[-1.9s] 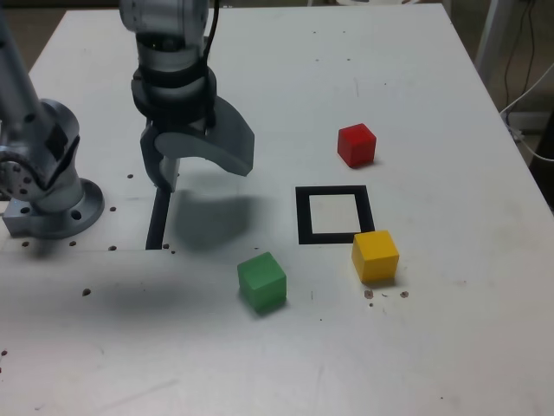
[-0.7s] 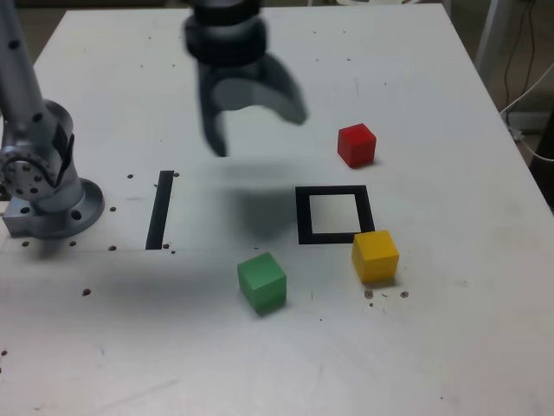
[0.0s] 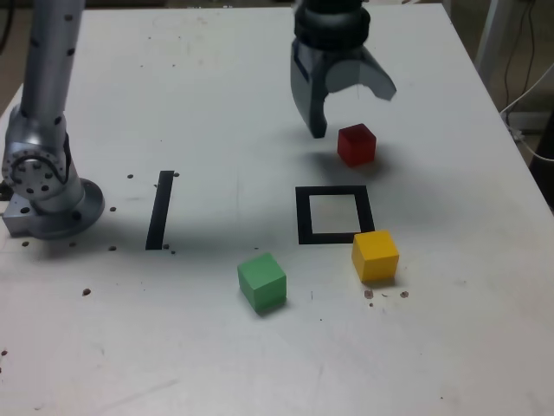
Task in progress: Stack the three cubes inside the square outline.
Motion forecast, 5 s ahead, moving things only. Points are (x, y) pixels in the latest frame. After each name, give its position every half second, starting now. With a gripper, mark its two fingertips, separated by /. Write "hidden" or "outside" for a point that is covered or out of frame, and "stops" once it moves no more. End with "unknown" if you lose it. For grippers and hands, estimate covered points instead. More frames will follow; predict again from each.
red cube: (357, 145) (357, 145) (356, 145) (354, 145) (336, 163) (328, 185) (334, 196) (336, 198) (333, 204) stops
gripper: (379, 116)/(318, 127) (378, 143)/(331, 150) (356, 150)/(335, 153) (348, 152)/(340, 154) (329, 152)/(319, 153) (327, 193)/(317, 193) (330, 200)/(320, 200) (357, 204)/(321, 204) (376, 209)/(305, 206) (386, 185)/(310, 185) (399, 211)/(313, 212)

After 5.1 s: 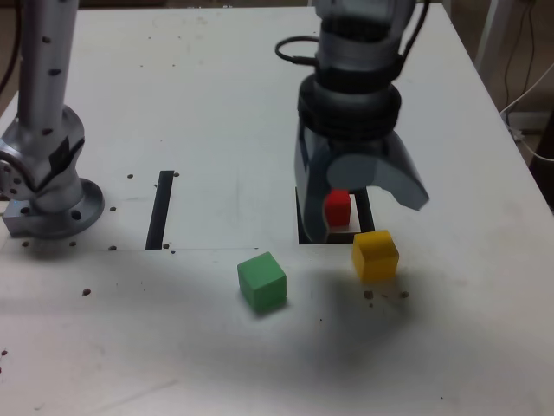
yellow cube: (375, 257) (375, 257) (375, 257) (377, 257) (369, 227) (344, 187) (325, 167) (336, 174) (336, 178) stops
gripper: (408, 222)/(321, 223) (405, 246)/(335, 245) (391, 258)/(349, 257) (382, 262)/(361, 262) (367, 252)/(358, 252) (342, 174)/(332, 175) (322, 171)/(313, 171) (332, 178)/(323, 178) (344, 183)/(322, 183) (389, 182)/(313, 182) (388, 182)/(312, 181)

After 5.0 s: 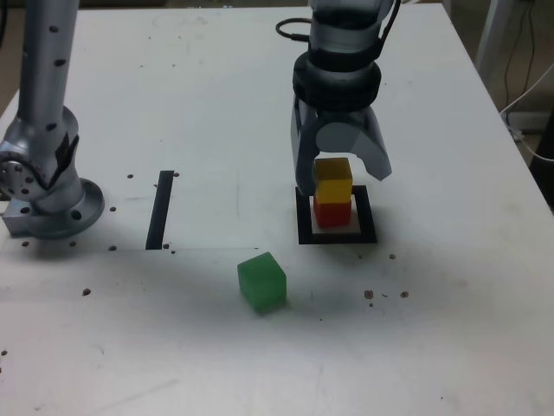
green cube: (262, 282) (262, 282) (262, 282) (262, 282) (262, 282) (262, 282) (262, 281) (262, 264) (275, 182) (298, 132) (326, 136)
gripper: (388, 182)/(312, 181) (354, 182)/(271, 181) (289, 235)/(201, 244) (294, 261)/(208, 275) (292, 268)/(219, 278) (296, 286)/(233, 293) (284, 285)/(236, 290) (277, 280)/(241, 285) (282, 202)/(243, 204) (323, 142)/(287, 140) (345, 145)/(310, 144)

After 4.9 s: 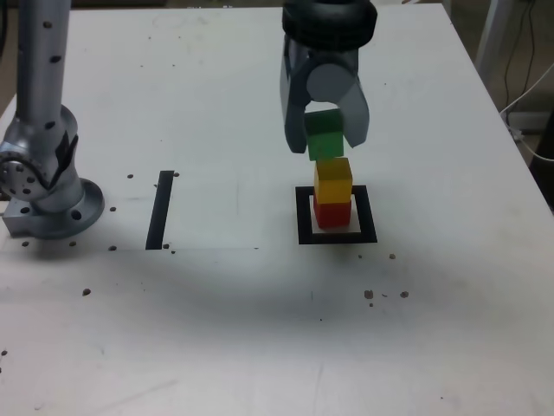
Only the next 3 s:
green cube: (325, 134) (331, 142) (333, 147) (334, 152) stops
gripper: (344, 145)/(309, 144) (350, 152)/(316, 151) (352, 157)/(316, 156) (364, 163)/(316, 161) (391, 161)/(312, 157) (359, 118)/(274, 117) (248, 147)/(167, 136)

